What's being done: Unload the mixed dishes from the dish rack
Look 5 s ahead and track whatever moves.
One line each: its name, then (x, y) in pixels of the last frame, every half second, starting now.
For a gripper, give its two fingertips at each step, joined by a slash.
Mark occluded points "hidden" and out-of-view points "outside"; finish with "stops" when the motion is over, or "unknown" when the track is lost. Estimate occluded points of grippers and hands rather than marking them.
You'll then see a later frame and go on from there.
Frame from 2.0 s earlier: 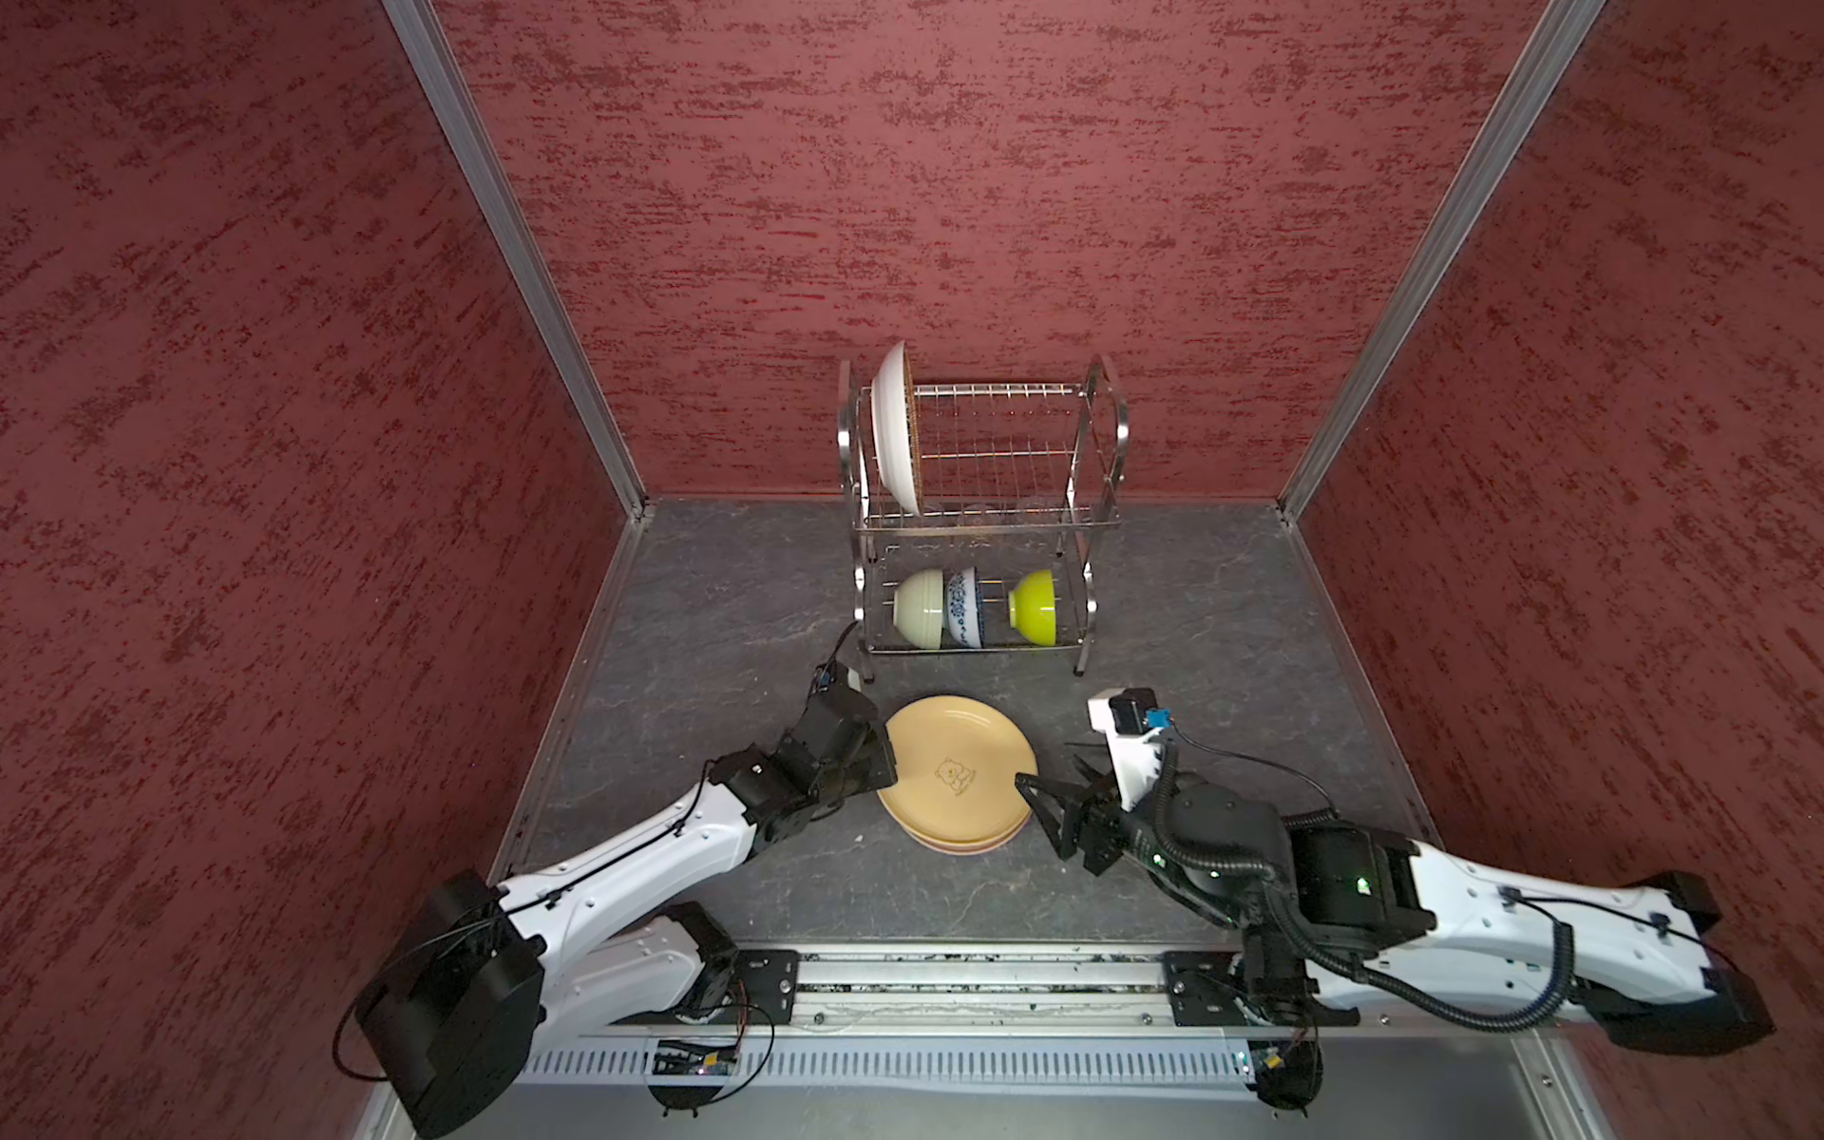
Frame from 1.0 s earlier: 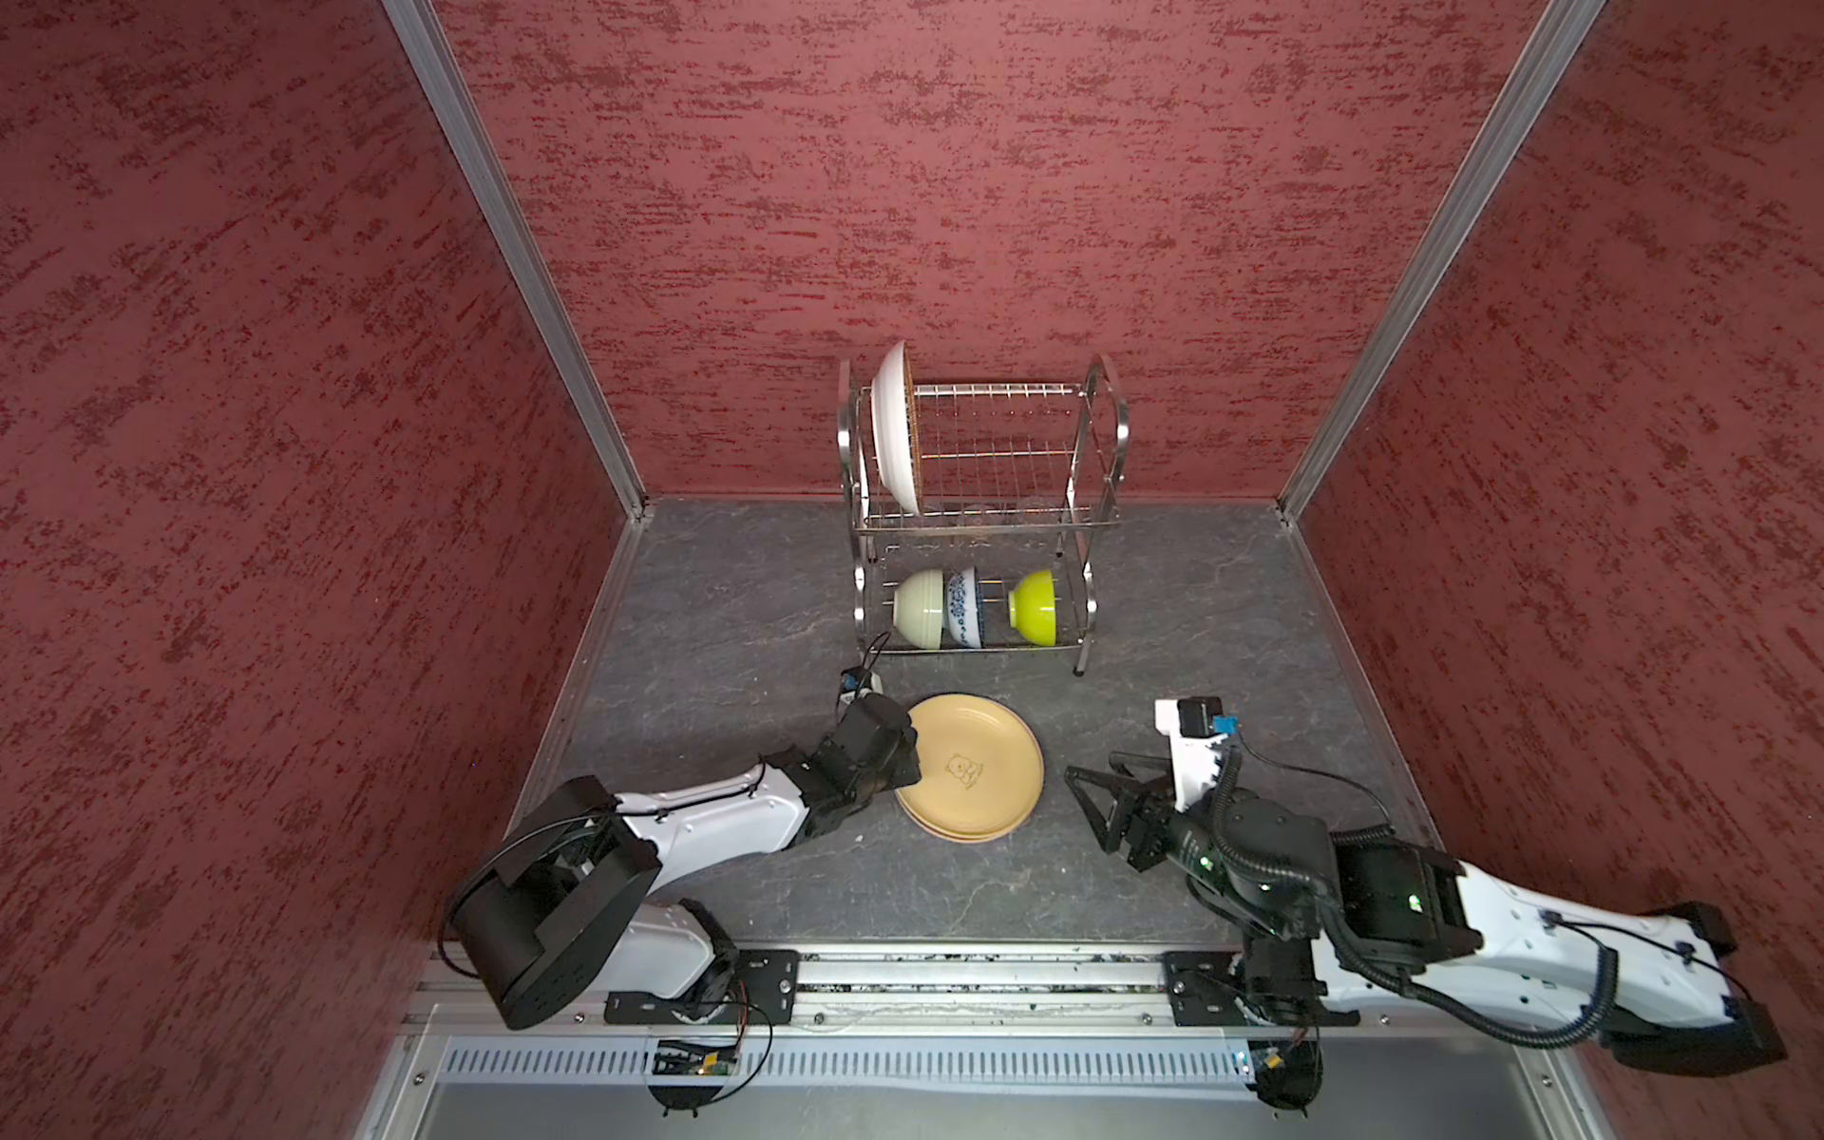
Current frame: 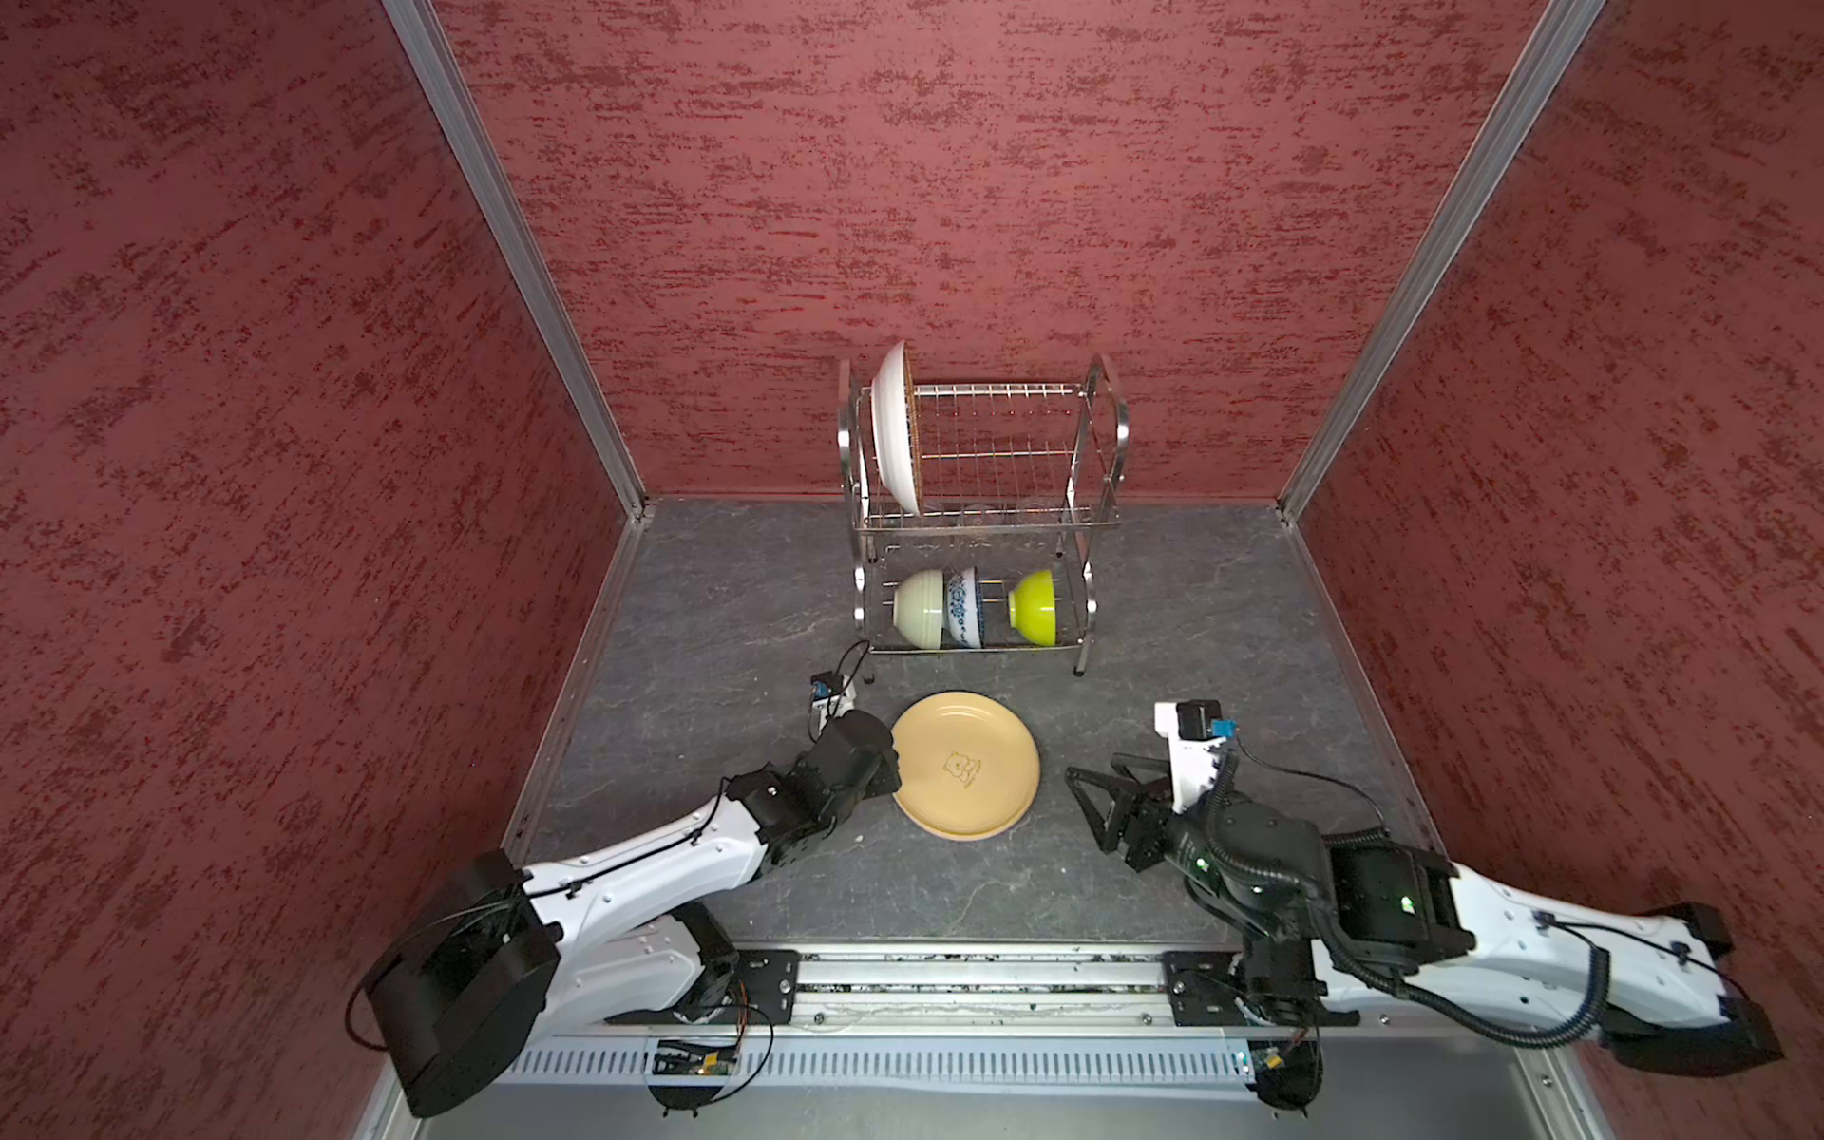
robot's left gripper: (878, 746)/(885, 744) (885, 755)/(891, 754) (886, 755)/(890, 754) (866, 715)/(895, 706) (820, 685)/(889, 670) (779, 602)/(858, 585) (771, 515)/(830, 490) (805, 468)/(858, 447) (838, 458)/(863, 450) stops
robot's right gripper: (1066, 778)/(1109, 764) (1070, 777)/(1114, 765) (1073, 776)/(1117, 764) (1030, 764)/(1084, 740) (961, 661)/(1020, 631) (913, 525)/(968, 502) (886, 444)/(934, 426) (904, 416)/(946, 404) (887, 422)/(924, 409) (880, 410)/(909, 401) (879, 409)/(895, 404)

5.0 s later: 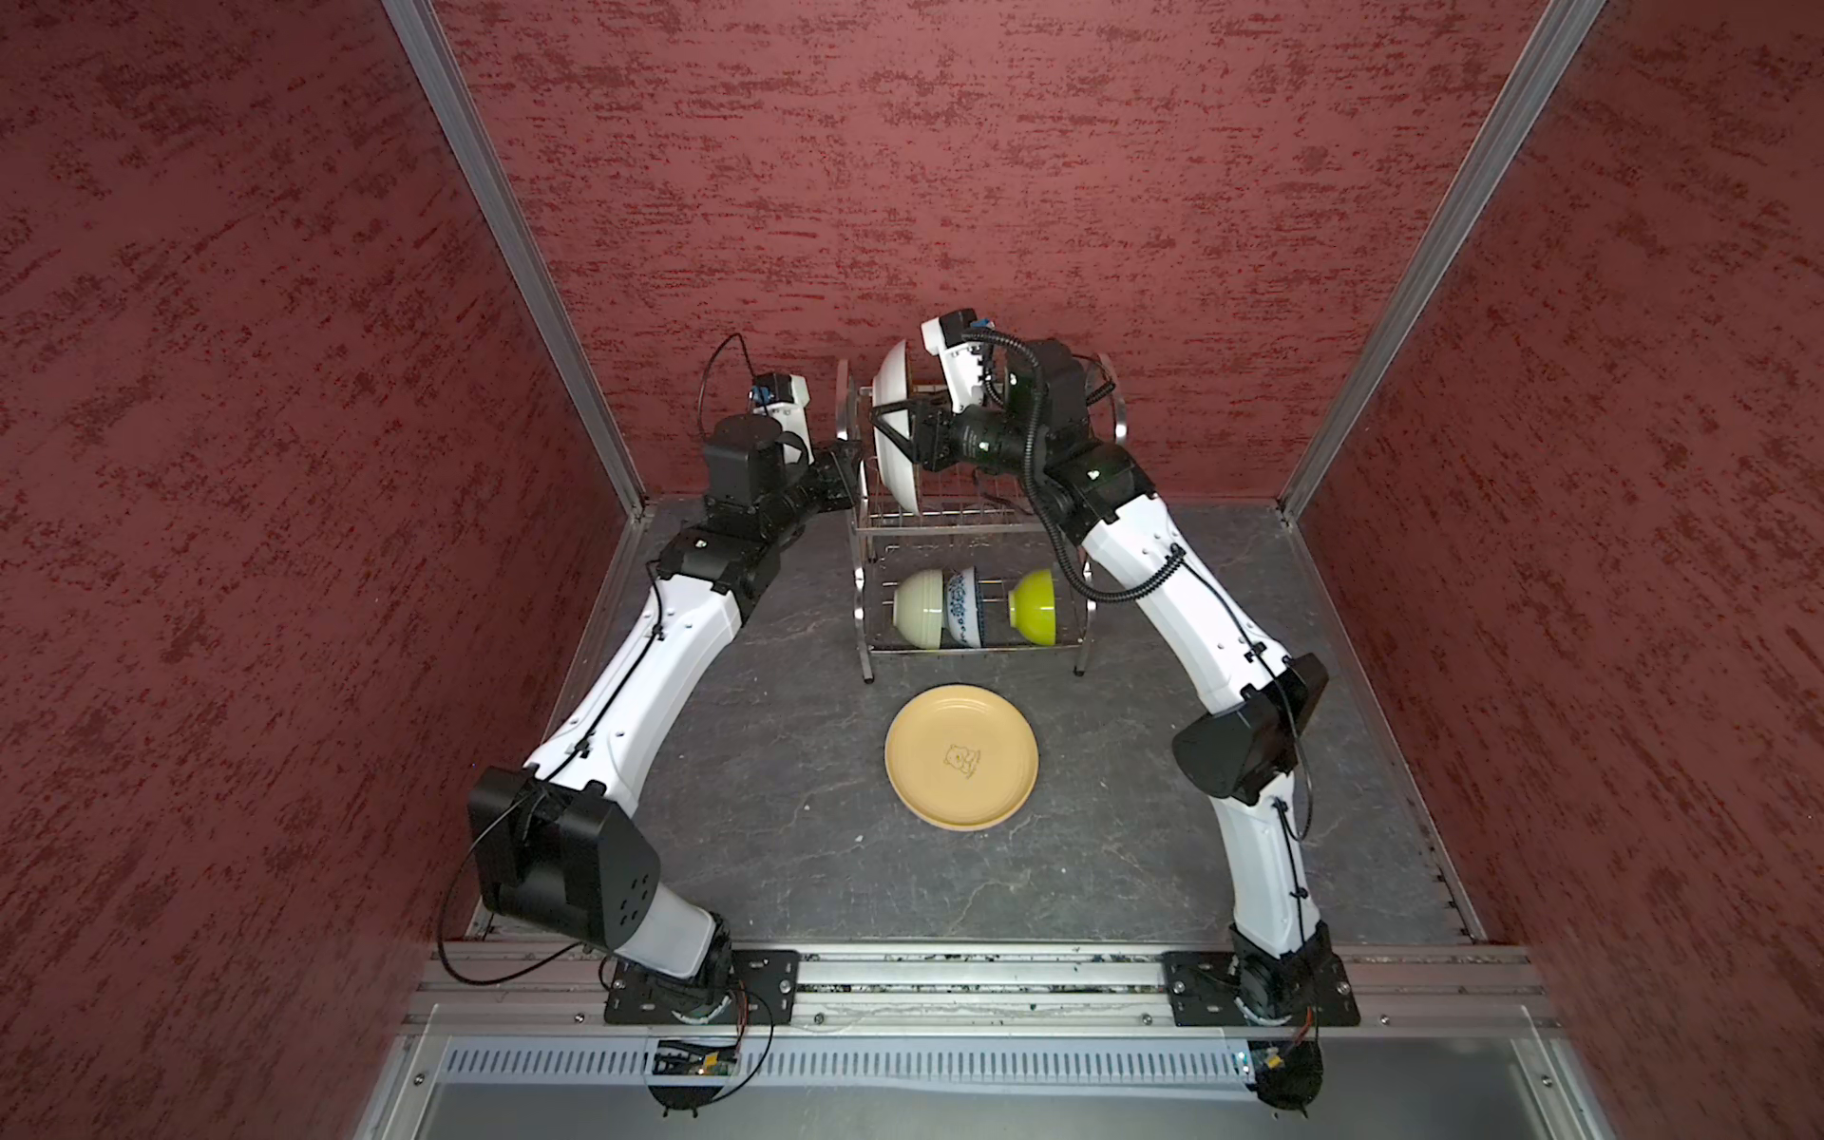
black and white patterned plate: (898, 427) (895, 422) (898, 416) (900, 415) (903, 414) (915, 426) (929, 446) (945, 512) (952, 584) (951, 634) (955, 662)
robot's left gripper: (845, 448)/(861, 445) (843, 447)/(859, 445) (844, 445)/(859, 443) (844, 446)/(859, 443) (843, 445)/(859, 443) (834, 446)/(867, 439) (828, 440)/(871, 430) (804, 444)/(857, 431) (778, 499)/(837, 481) (802, 590)/(862, 576) (852, 662)/(899, 651)
robot's right gripper: (879, 409)/(895, 404) (884, 409)/(890, 407) (891, 406)/(894, 406) (892, 405)/(895, 405) (896, 400)/(899, 400) (908, 402)/(910, 401) (932, 432)/(934, 431) (953, 491)/(956, 489) (938, 608)/(941, 605) (926, 714)/(929, 710) (923, 734)/(926, 729)

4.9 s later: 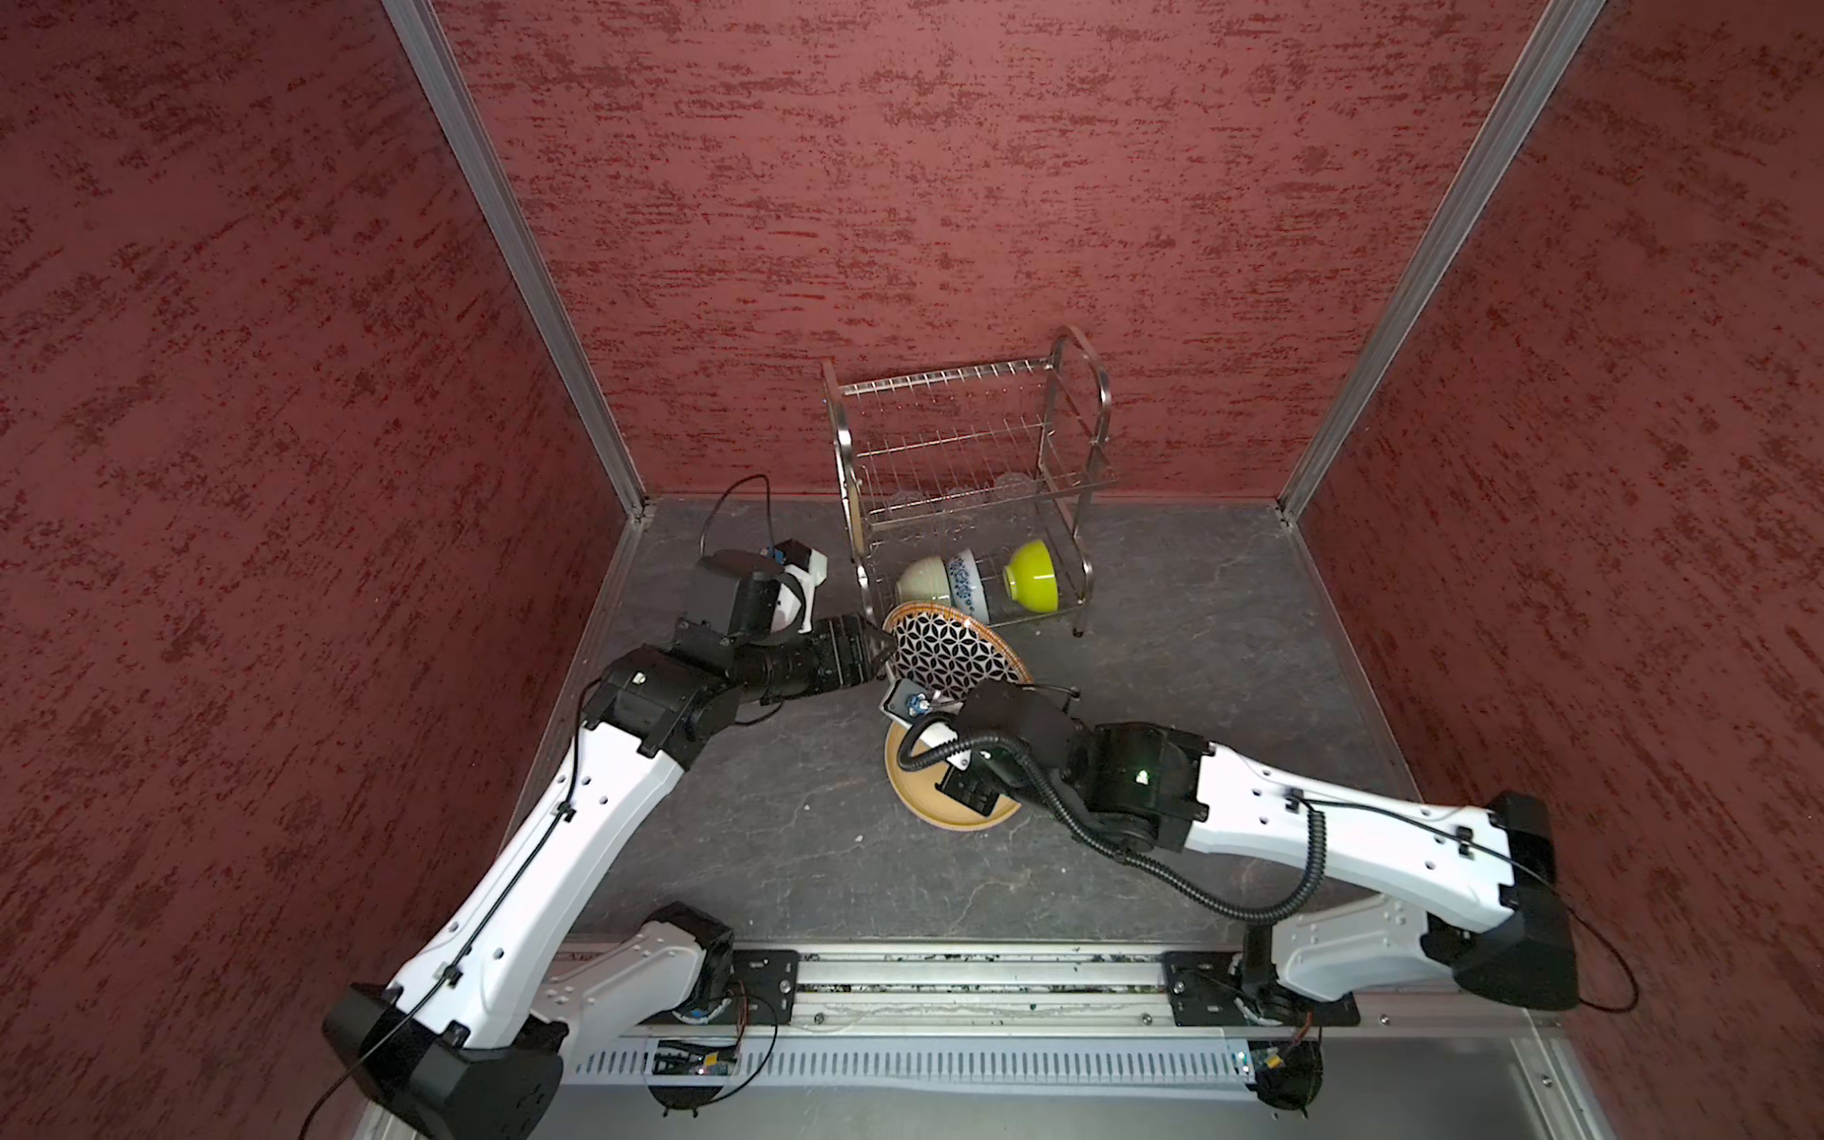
black and white patterned plate: (955, 661) (955, 670) (974, 680) (958, 744) (957, 744) (955, 739) (952, 738) (962, 748) stops
robot's left gripper: (848, 656)/(895, 645) (886, 676)/(910, 670) (900, 684)/(904, 683) (896, 731)/(900, 730) (887, 732)/(892, 732) (885, 725)/(889, 724) (883, 729)/(887, 728) (893, 737)/(898, 736) (889, 748)/(909, 745) (892, 740)/(914, 738) (878, 720)/(910, 717)
robot's right gripper: (925, 733)/(927, 728) (919, 740)/(921, 735) (914, 753)/(924, 727) (906, 748)/(936, 695) (984, 680)/(1018, 659) (1018, 700)/(1045, 696) (1007, 708)/(1014, 708) (1015, 722)/(1018, 722) (1020, 728)/(1023, 727) (1012, 726)/(1031, 726) (1033, 702)/(1064, 700)

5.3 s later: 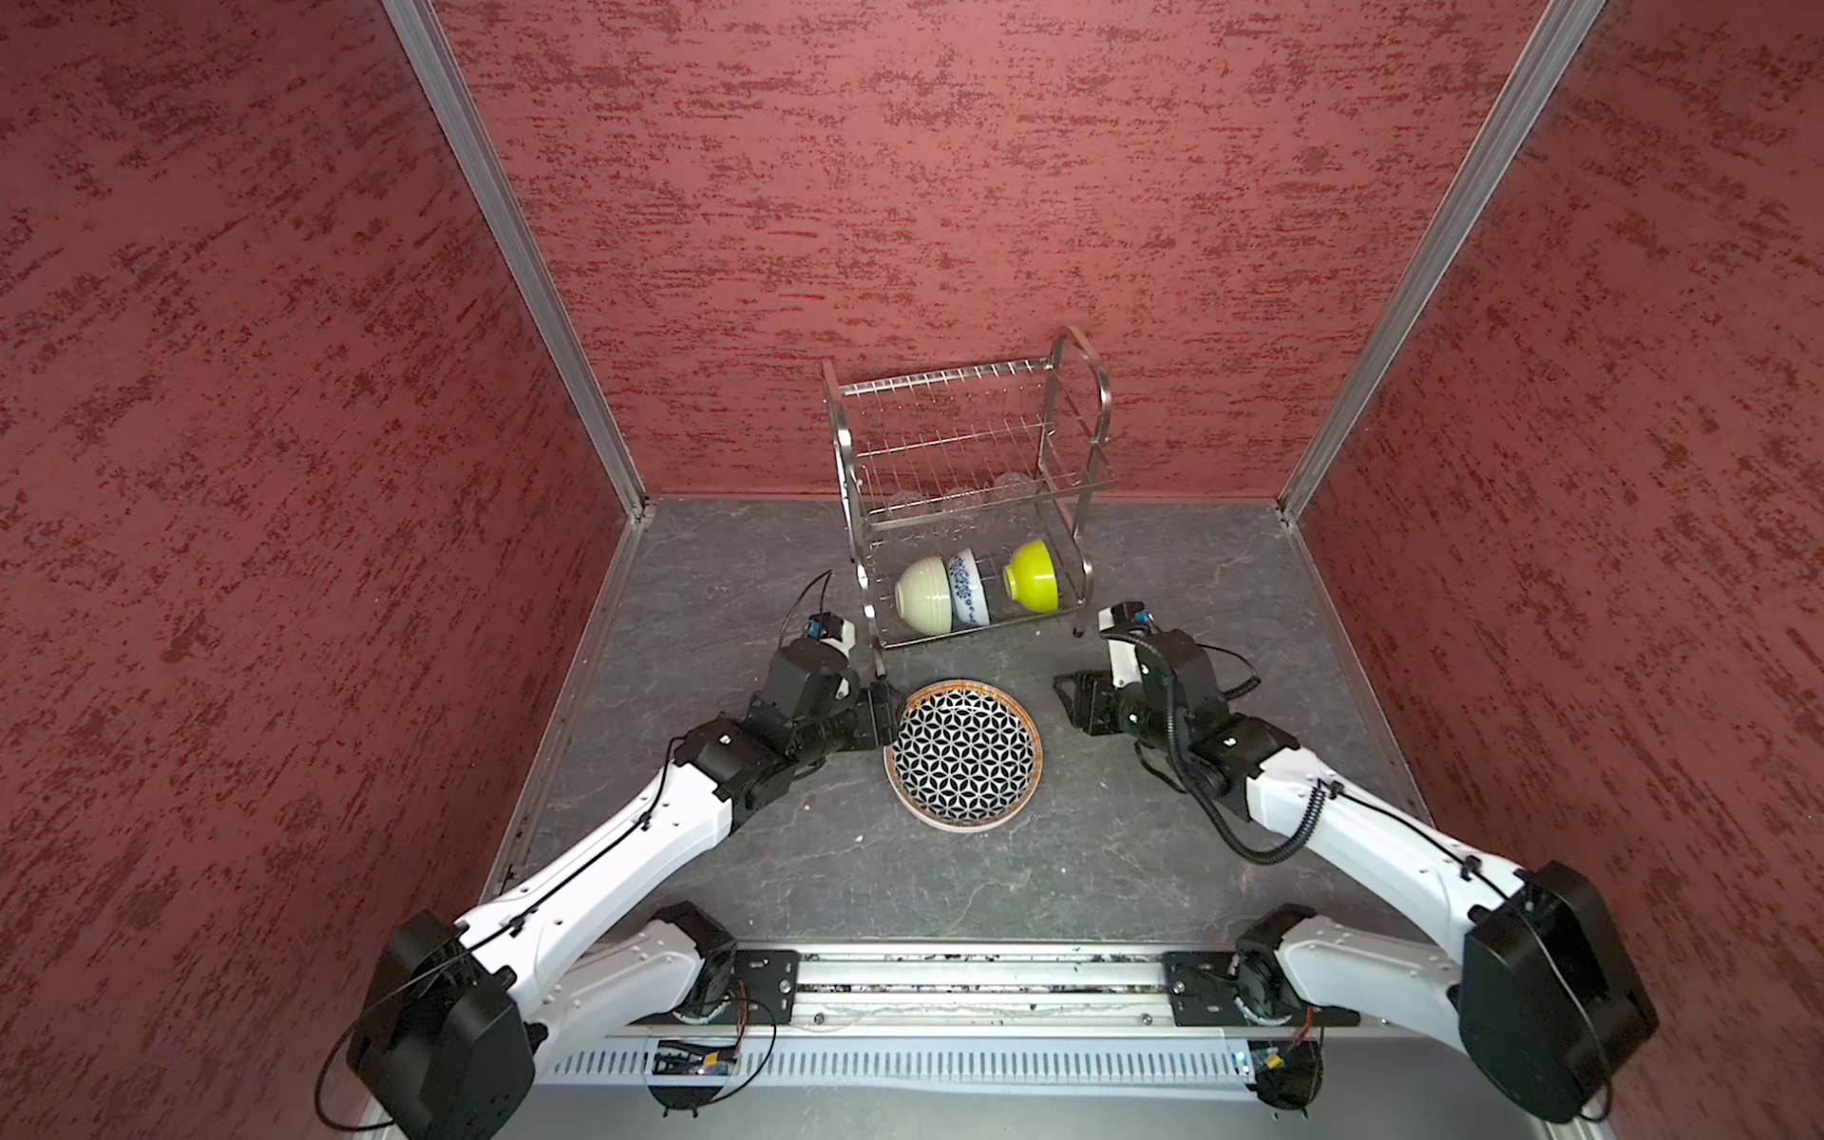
robot's left gripper: (858, 704)/(905, 700) (829, 685)/(881, 676) (841, 645)/(886, 635) (856, 622)/(893, 613) (846, 619)/(883, 610) (835, 624)/(873, 613) (815, 629)/(861, 615) (835, 623)/(872, 612) (852, 612)/(869, 607) stops
robot's right gripper: (1054, 682)/(1089, 680) (1088, 601)/(1118, 606) (1070, 574)/(1096, 578) (1073, 569)/(1085, 570) (1075, 574)/(1085, 575) (1075, 598)/(1090, 600) (1086, 578)/(1105, 581) (1066, 594)/(1082, 596) (1057, 602)/(1073, 603) (1053, 599)/(1070, 601) (1043, 597)/(1060, 600)

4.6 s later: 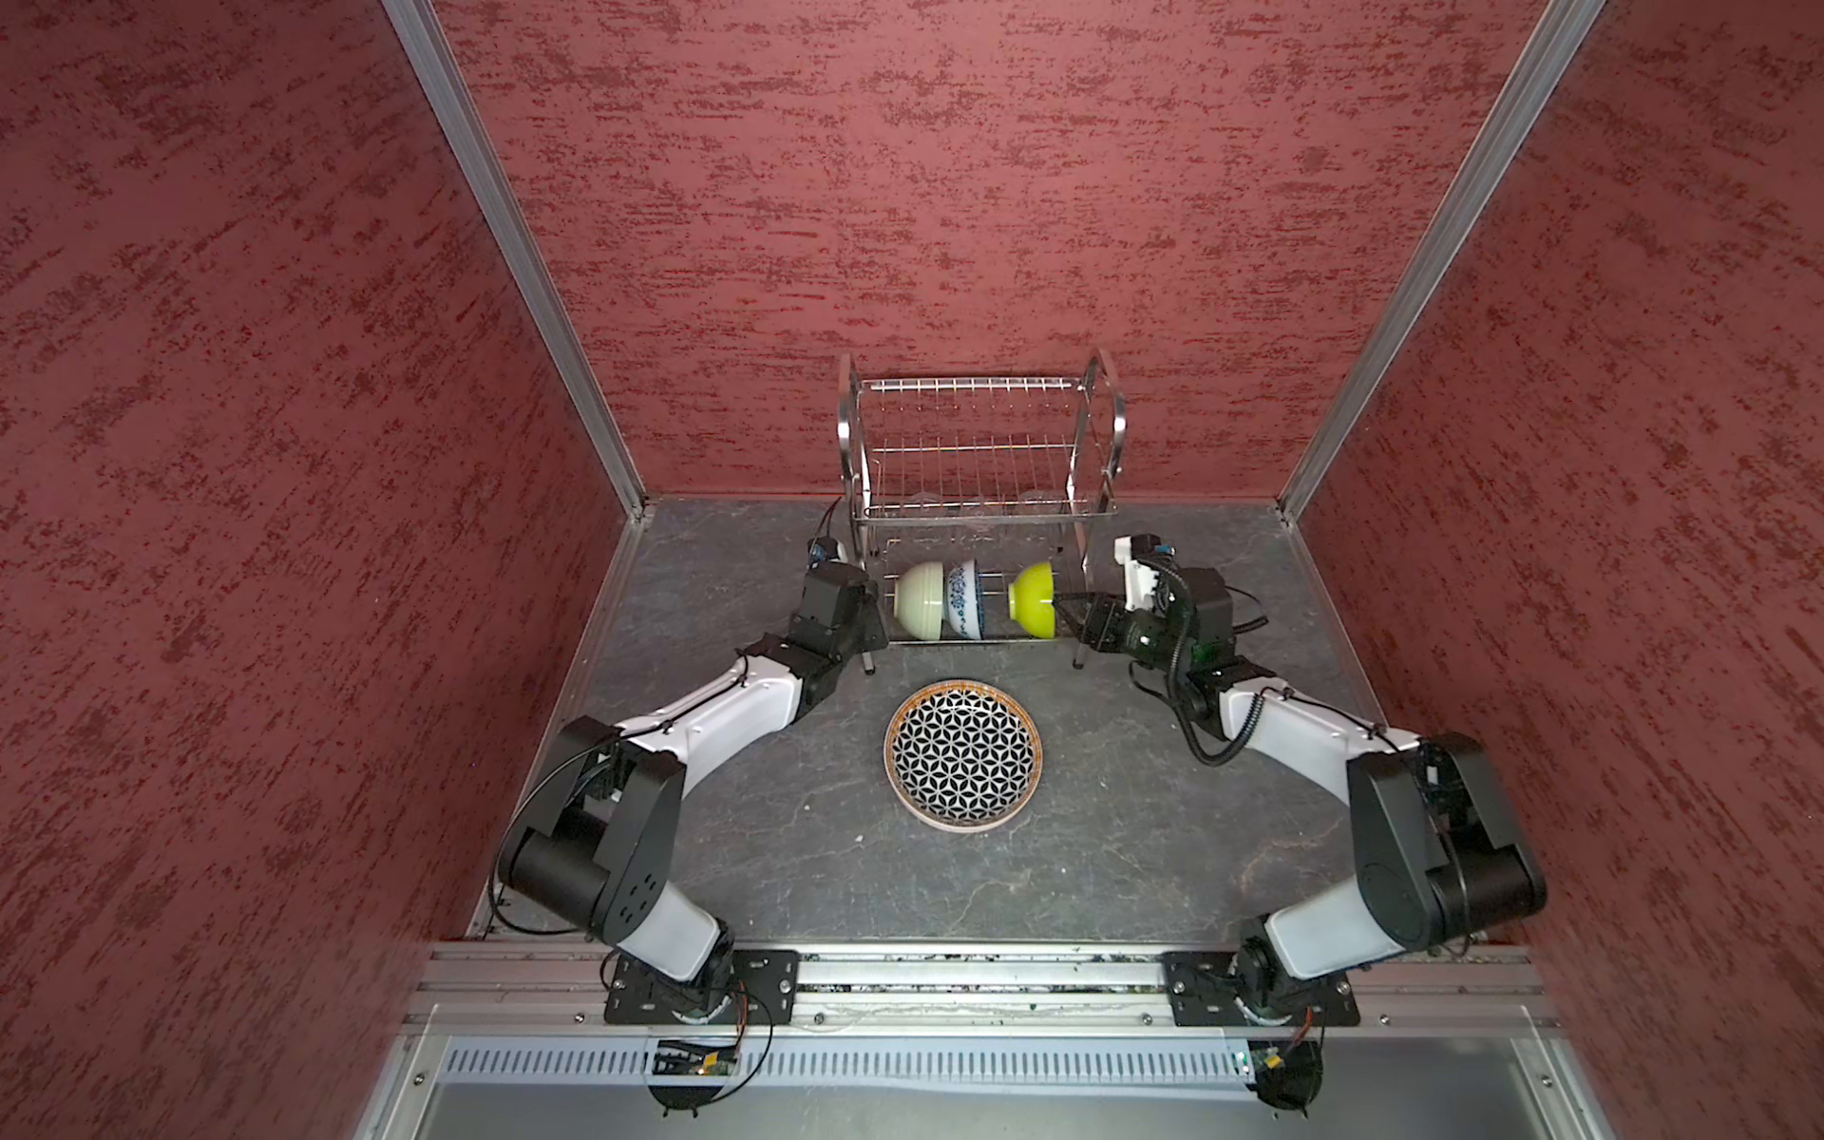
lime green bowl: (1032, 598) (1032, 598) (1030, 592) (1027, 588) (1029, 589) (1036, 589) (1039, 600) (1077, 663) (1112, 718) (1117, 732) (1119, 740)
robot's right gripper: (1051, 600)/(1069, 602) (1040, 592)/(1057, 594) (1030, 586)/(1045, 588) (1020, 584)/(1030, 586) (1021, 582)/(1024, 582) (1022, 581)/(1023, 581) (1023, 593)/(1024, 593) (1046, 664)/(1048, 664) (1067, 720)/(1070, 720) (1082, 748)/(1085, 748) (1078, 754)/(1082, 753)

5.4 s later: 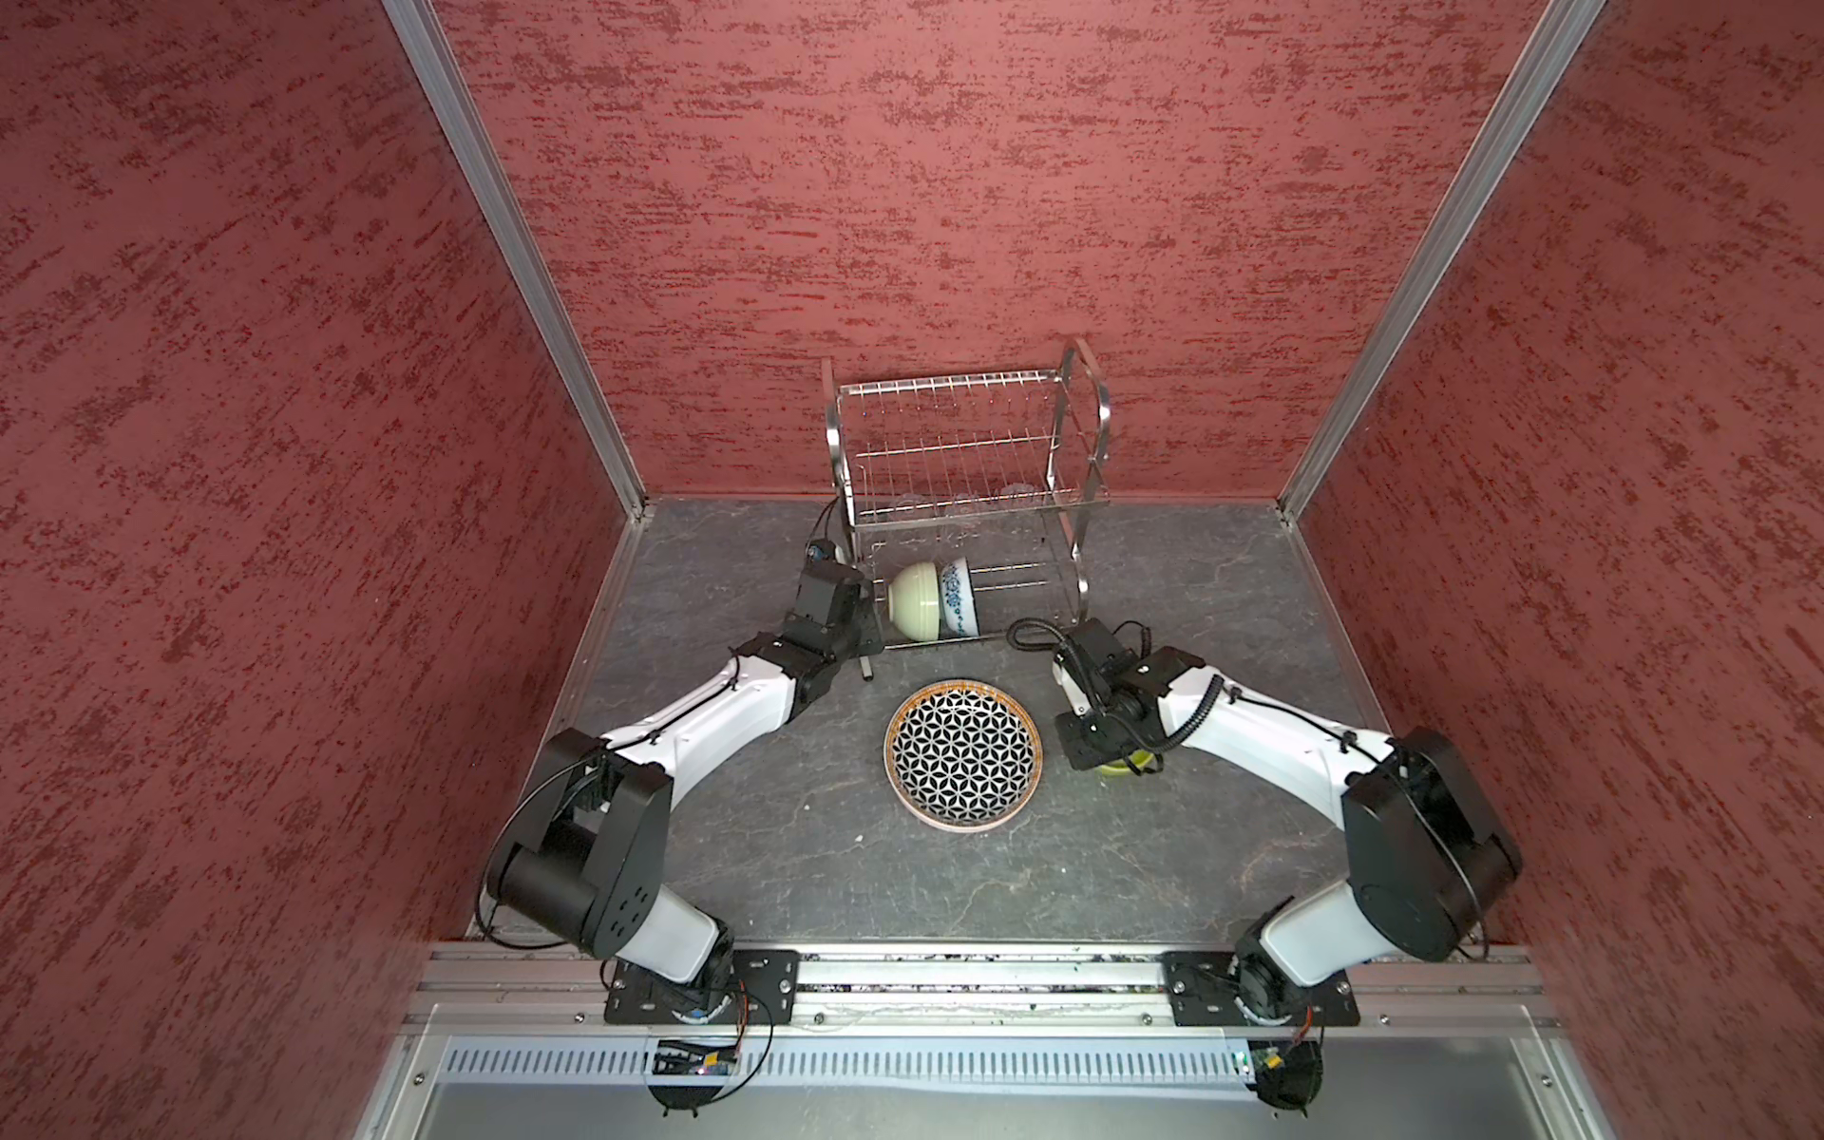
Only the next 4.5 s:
robot's right gripper: (1072, 754)/(1085, 749) (1044, 702)/(1068, 694) (1001, 613)/(1024, 606) (980, 604)/(997, 600) (958, 590)/(973, 586) (948, 585)/(957, 584) stops

